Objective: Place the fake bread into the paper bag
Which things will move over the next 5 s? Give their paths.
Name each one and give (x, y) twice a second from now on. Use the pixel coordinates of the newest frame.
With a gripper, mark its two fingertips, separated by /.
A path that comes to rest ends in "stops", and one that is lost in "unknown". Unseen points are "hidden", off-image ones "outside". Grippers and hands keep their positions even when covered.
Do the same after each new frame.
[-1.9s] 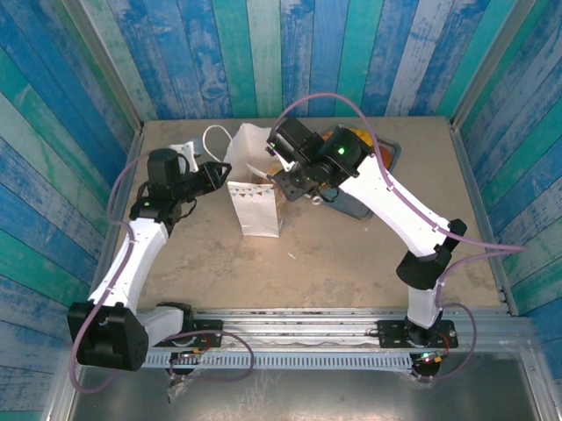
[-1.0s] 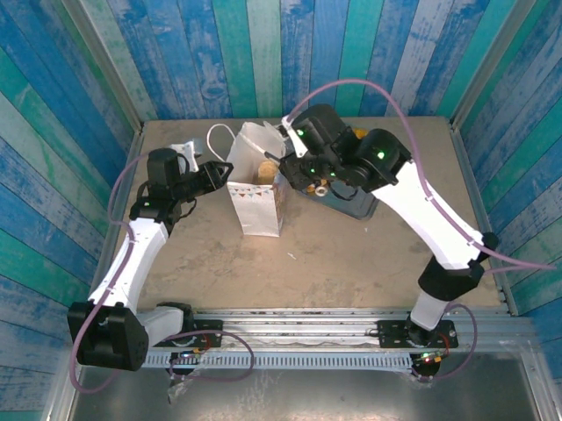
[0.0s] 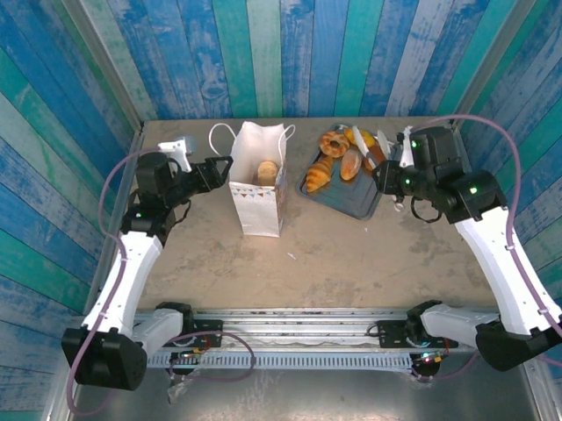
white-tipped metal tongs: (379, 164) (366, 180) (358, 182) (356, 173) (359, 172) (364, 175) (365, 175) (364, 166) (320, 160) (283, 157) (275, 164)
oval sugared bread roll: (351, 163) (351, 163) (351, 163) (351, 162) (350, 163) (353, 165) (352, 154) (345, 134) (297, 129) (258, 128) (253, 142)
robot's left gripper: (211, 164)/(231, 160) (204, 160)/(227, 157) (202, 159)/(226, 156) (203, 159)/(226, 156) (203, 161)/(226, 158) (200, 163)/(225, 158) (215, 167)/(237, 161) (222, 165)/(237, 160) (225, 162)/(234, 159) stops
robot's right gripper: (373, 173)/(391, 174) (361, 195)/(379, 196) (355, 195)/(372, 196) (352, 180)/(368, 182) (354, 178)/(367, 181) (360, 182)/(372, 184) (362, 183)/(374, 183) (362, 177)/(375, 174) (327, 172)/(339, 167) (283, 166)/(295, 160) (278, 175)/(290, 168)

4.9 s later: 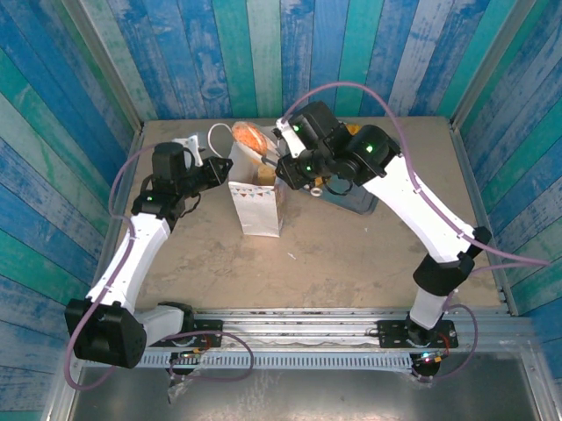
white-tipped metal tongs: (275, 162) (278, 172) (278, 178) (278, 180) (281, 176) (288, 164) (311, 147) (356, 154) (357, 160) (346, 165) (335, 169)
oval sugared bread roll: (252, 139) (257, 153) (258, 161) (259, 165) (260, 175) (261, 185) stops
robot's left gripper: (228, 164)/(232, 162) (228, 162)/(232, 161) (229, 163)/(232, 162) (229, 163)/(232, 162) (229, 163)/(232, 162) (228, 163)/(233, 161) (215, 160)/(231, 156) (188, 155)/(217, 150) (170, 161)/(201, 153) (173, 164)/(204, 157) (177, 163)/(208, 157)
robot's right gripper: (278, 173)/(290, 166) (282, 182)/(294, 175) (283, 188)/(294, 181) (282, 190)/(295, 181) (282, 186)/(297, 177) (289, 177)/(304, 168) (309, 161)/(324, 153) (362, 157)/(379, 154) (356, 183)/(371, 182) (342, 186)/(357, 186) (334, 178)/(351, 177)

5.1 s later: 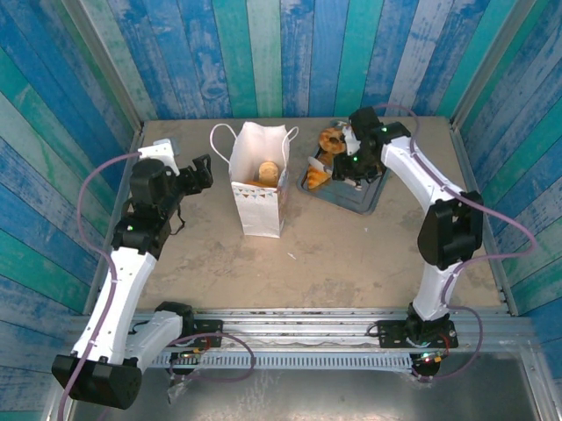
white-tipped metal tongs: (335, 169) (332, 173) (328, 175) (332, 177) (337, 176) (347, 172) (356, 168) (351, 157) (323, 148) (292, 150) (284, 160)
golden croissant: (320, 170) (320, 170) (320, 170) (322, 172) (325, 168) (331, 156) (337, 145) (328, 121) (294, 109) (261, 116) (256, 132)
robot's left gripper: (177, 163)/(208, 157) (178, 164)/(209, 158) (178, 164)/(209, 158) (179, 164)/(210, 158) (182, 164)/(212, 158) (194, 158)/(223, 153) (216, 159)/(236, 155) (224, 157)/(238, 153) (228, 161)/(237, 158) stops
robot's right gripper: (334, 177)/(351, 176) (332, 182)/(350, 180) (328, 184)/(346, 182) (331, 185)/(344, 183) (338, 186)/(351, 183) (349, 181)/(362, 178) (355, 177)/(370, 174) (354, 163)/(369, 158) (329, 154)/(344, 147) (285, 161)/(298, 154) (276, 169)/(289, 162)

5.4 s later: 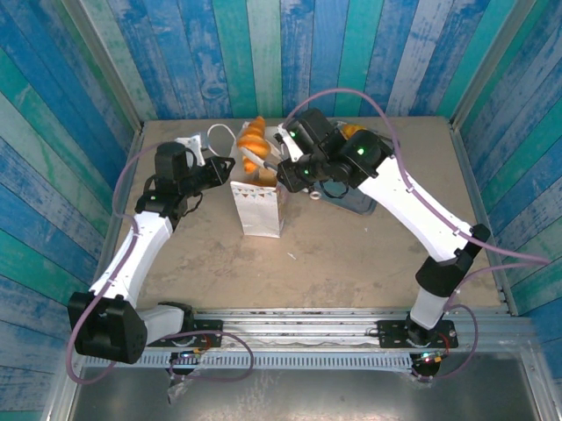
white-tipped metal tongs: (278, 168) (278, 175) (276, 174) (280, 166) (303, 144) (371, 141) (386, 148) (386, 155) (384, 157) (380, 157) (378, 158)
golden croissant: (253, 145) (256, 155) (255, 173) stops
robot's left gripper: (230, 163)/(234, 161) (230, 162)/(234, 161) (229, 162)/(234, 161) (227, 163)/(233, 161) (220, 162)/(235, 158) (201, 161)/(227, 156) (192, 172)/(219, 165) stops
robot's right gripper: (279, 178)/(292, 171) (279, 185)/(293, 177) (276, 184)/(295, 174) (280, 177)/(299, 167) (300, 156)/(320, 146) (372, 145)/(394, 143) (388, 169)/(408, 168) (384, 170)/(403, 167) (384, 166)/(403, 164) (379, 166)/(398, 164) (377, 166)/(396, 164)

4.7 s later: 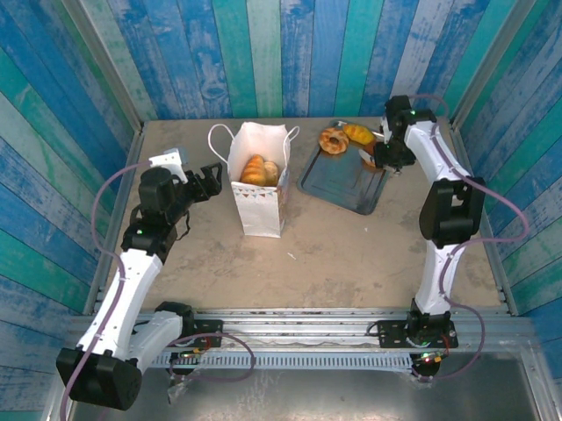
white-tipped metal tongs: (379, 157) (378, 158) (383, 162) (386, 164) (370, 160) (321, 150) (279, 146) (275, 157) (277, 164) stops
round brown bun: (375, 154) (375, 154) (378, 156) (377, 149) (355, 135) (300, 119) (255, 117) (255, 133) (261, 143) (268, 153) (273, 167)
robot's left gripper: (193, 172)/(220, 165) (194, 173)/(221, 166) (194, 172)/(221, 166) (196, 167)/(224, 161) (214, 163)/(236, 158) (220, 159)/(237, 153) (222, 156)/(235, 151) stops
robot's right gripper: (379, 166)/(398, 164) (377, 167)/(395, 165) (381, 170)/(395, 169) (390, 172)/(406, 172) (381, 169)/(397, 167) (334, 153)/(350, 148) (280, 157)/(295, 150) (276, 169)/(290, 162) (280, 174)/(296, 166) (281, 177)/(300, 167) (281, 177)/(300, 167)

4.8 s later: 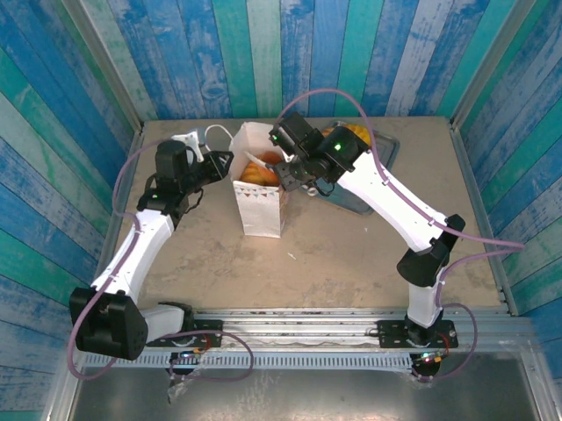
white-tipped metal tongs: (279, 168) (281, 164) (292, 141) (339, 146) (365, 153) (356, 150) (353, 147) (352, 147) (351, 149) (354, 152) (371, 160)
ring-shaped bread: (333, 140) (333, 140) hidden hidden (333, 140) (333, 140) (333, 140) (333, 140) (333, 141) (336, 143) (350, 148)
robot's left gripper: (225, 157)/(233, 155) (224, 158)/(234, 154) (217, 158)/(235, 152) (208, 160)/(233, 153) (204, 162)/(229, 157) (205, 165)/(231, 161) (208, 166)/(233, 162) (208, 166)/(233, 162) (208, 166)/(233, 162) (207, 167)/(232, 163) (202, 165)/(228, 160)
robot's right gripper: (281, 177)/(301, 167) (282, 174)/(301, 164) (293, 154)/(313, 145) (361, 138)/(381, 139) (362, 162)/(378, 166) (353, 158)/(367, 162) (351, 154)/(363, 157) (348, 154)/(360, 156) (350, 157)/(360, 159) (352, 159)/(359, 160) (369, 167)/(376, 168)

